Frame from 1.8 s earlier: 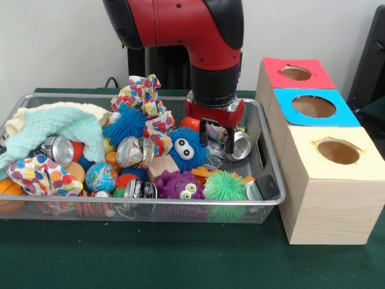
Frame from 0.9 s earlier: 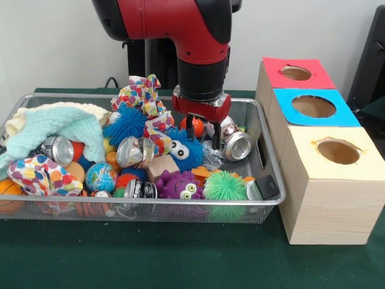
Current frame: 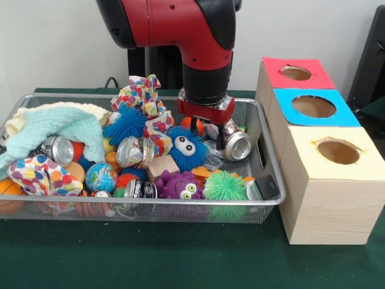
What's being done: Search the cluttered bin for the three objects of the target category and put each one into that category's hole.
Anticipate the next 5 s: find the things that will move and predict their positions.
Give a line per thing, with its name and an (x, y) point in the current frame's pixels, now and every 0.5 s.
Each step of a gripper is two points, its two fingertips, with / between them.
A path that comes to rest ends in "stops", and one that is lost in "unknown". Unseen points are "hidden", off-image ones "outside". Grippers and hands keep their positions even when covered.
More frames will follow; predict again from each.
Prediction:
crushed patterned can: (234, 141) (234, 138) (234, 136) (234, 140) (235, 147) (237, 151) (239, 153) stops
crumpled clear plastic wrapper: (214, 155) (218, 155) (220, 155) (219, 158) (218, 163) (217, 165) (217, 164) stops
gripper: (214, 148)/(195, 143) (219, 149)/(201, 144) (219, 149)/(201, 145) (219, 154)/(200, 149) (216, 160)/(200, 156) (208, 161)/(208, 161) (208, 160)/(208, 160) (206, 143)/(206, 143) (204, 134)/(204, 134) (214, 137)/(194, 133) (220, 137)/(200, 132)

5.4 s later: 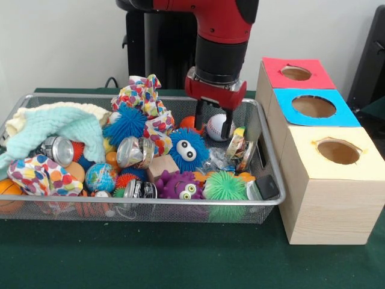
gripper: (218, 136)/(198, 130) (203, 141)/(186, 133) (190, 155)/(173, 145) (189, 168)/(174, 158) (184, 164)/(184, 164) (184, 164)/(184, 164) (183, 134)/(183, 134) (182, 88)/(182, 88) (171, 81)/(161, 76) (169, 84)/(153, 74) (174, 105)/(159, 94)

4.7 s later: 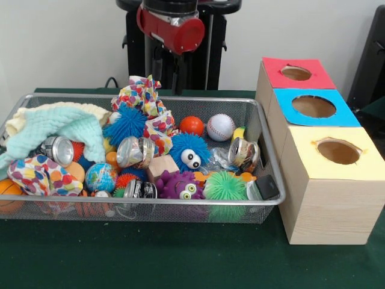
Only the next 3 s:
gripper: (169, 88)/(154, 78) (179, 117)/(163, 106) (194, 133)/(178, 123) (214, 138)/(196, 128) (219, 155)/(202, 144) (216, 164)/(199, 154) (215, 164)/(198, 154)

